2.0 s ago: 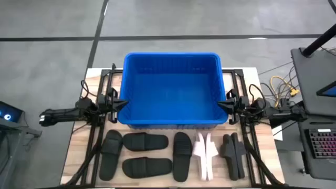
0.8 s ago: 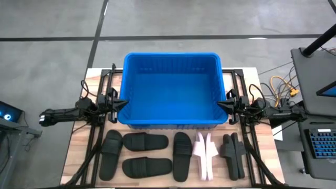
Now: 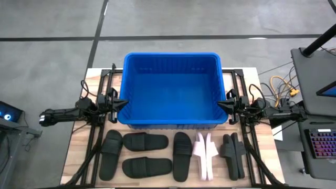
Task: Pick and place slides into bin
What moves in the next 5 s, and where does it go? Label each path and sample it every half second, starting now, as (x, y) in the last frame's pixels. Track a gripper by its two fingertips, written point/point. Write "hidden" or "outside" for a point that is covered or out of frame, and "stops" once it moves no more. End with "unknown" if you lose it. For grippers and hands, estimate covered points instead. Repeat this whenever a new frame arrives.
robot's left gripper: (127, 101)/(127, 101) (127, 101)/(127, 101) (127, 101)/(127, 101) (110, 92)/(110, 92) (104, 83)/(101, 89) (109, 78)/(104, 87) (110, 79)/(106, 87) (111, 75)/(107, 83) (111, 75)/(107, 83) (105, 75)/(100, 82) (98, 74)/(93, 82)
robot's right gripper: (217, 103)/(217, 102) (217, 103)/(217, 102) (219, 101)/(219, 100) (231, 94)/(231, 93) (233, 96)/(230, 90) (210, 106)/(207, 99) (207, 133)/(204, 126) (224, 158)/(222, 150) (217, 164)/(216, 155) (220, 162)/(220, 154) (223, 164)/(222, 156)

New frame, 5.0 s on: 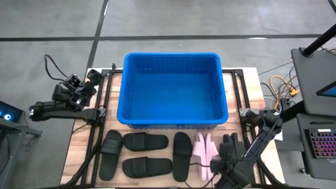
black slide sandal: (229, 156) (229, 156) (229, 156) (227, 157) (227, 161) (227, 166) (219, 152) (206, 108) (193, 89) (193, 87) (196, 87)
robot's left gripper: (98, 74)/(93, 82) (98, 75)/(94, 82) (99, 75)/(94, 83) (99, 75)/(95, 83) (99, 75)/(95, 83) (100, 75)/(95, 83) (101, 73)/(97, 80) (108, 72)/(106, 79) (104, 69)/(103, 76) (100, 68)/(99, 76) (99, 68)/(99, 75)
robot's right gripper: (223, 164)/(222, 156) (223, 161)/(222, 154) (224, 154)/(223, 149) (223, 153)/(223, 153) (221, 158)/(221, 158) (229, 161)/(229, 161) (214, 139)/(214, 139) (209, 94)/(209, 93) (199, 75)/(199, 75) (192, 76)/(192, 76) (198, 78)/(198, 77)

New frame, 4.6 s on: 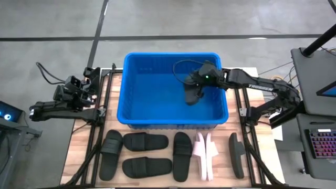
black slide sandal: (193, 88) (196, 87) (199, 87) (200, 87) (201, 87) (201, 88) stops
robot's left gripper: (99, 69)/(98, 76) (100, 68)/(100, 75) (101, 68)/(101, 75) (101, 68)/(101, 75) (102, 68)/(102, 76) (102, 69)/(102, 76) (102, 69)/(103, 76) (103, 69)/(104, 76) (106, 68)/(106, 74) stops
robot's right gripper: (193, 78)/(193, 78) (198, 78)/(198, 78) (197, 79)/(197, 79) (195, 78)/(195, 78) (197, 78)/(197, 77) (202, 84)/(203, 78) (193, 77)/(195, 72) (186, 86)/(187, 80) (208, 122)/(209, 115) (230, 153)/(233, 146) (240, 167)/(243, 161)

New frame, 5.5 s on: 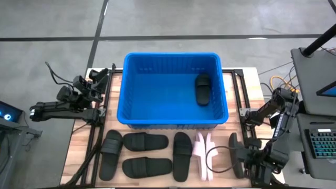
black slide sandal: (237, 155) (237, 155) (237, 155) (237, 156) (236, 163) (225, 147) (212, 125) (202, 104) (195, 85) (192, 78) (190, 81)
robot's left gripper: (107, 69)/(107, 75) (110, 70)/(110, 77) (109, 70)/(110, 77) (109, 70)/(110, 77) (109, 70)/(110, 77) (109, 70)/(110, 77) (109, 70)/(110, 76) (107, 69)/(107, 75) (103, 67)/(104, 72) (99, 67)/(99, 72) (99, 67)/(99, 72)
robot's right gripper: (244, 163)/(245, 158) (245, 158)/(246, 151) (245, 156)/(247, 148) (245, 154)/(245, 153) (244, 161)/(244, 161) (232, 153)/(232, 153) (218, 126)/(218, 126) (210, 87)/(210, 87) (202, 74)/(202, 74) (196, 75)/(196, 75) (194, 76)/(194, 76)

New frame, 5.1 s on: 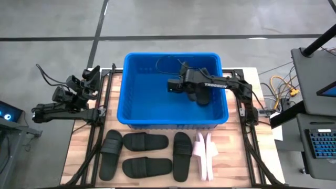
black slide sandal: (190, 82) (188, 85) (188, 87) (184, 89) stops
robot's right gripper: (193, 77)/(193, 77) (191, 81)/(191, 81) (191, 83)/(191, 83) (191, 87)/(193, 84) (173, 85)/(175, 80) (172, 90)/(173, 85) (176, 84)/(176, 80) (181, 84)/(182, 79) (187, 87)/(186, 81) (184, 86)/(183, 81) (185, 84)/(185, 81)

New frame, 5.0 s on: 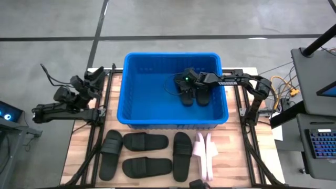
black slide sandal: (184, 89) (183, 82) (197, 80) (204, 85) stops
robot's right gripper: (185, 84)/(185, 81) (184, 74)/(184, 73) (200, 72)/(200, 72) (206, 78)/(206, 78) (206, 79)/(206, 77) (207, 85)/(208, 80) (210, 87)/(211, 80) (201, 77)/(203, 72) (197, 87)/(199, 81) (212, 124)/(213, 118) (224, 153)/(226, 146)

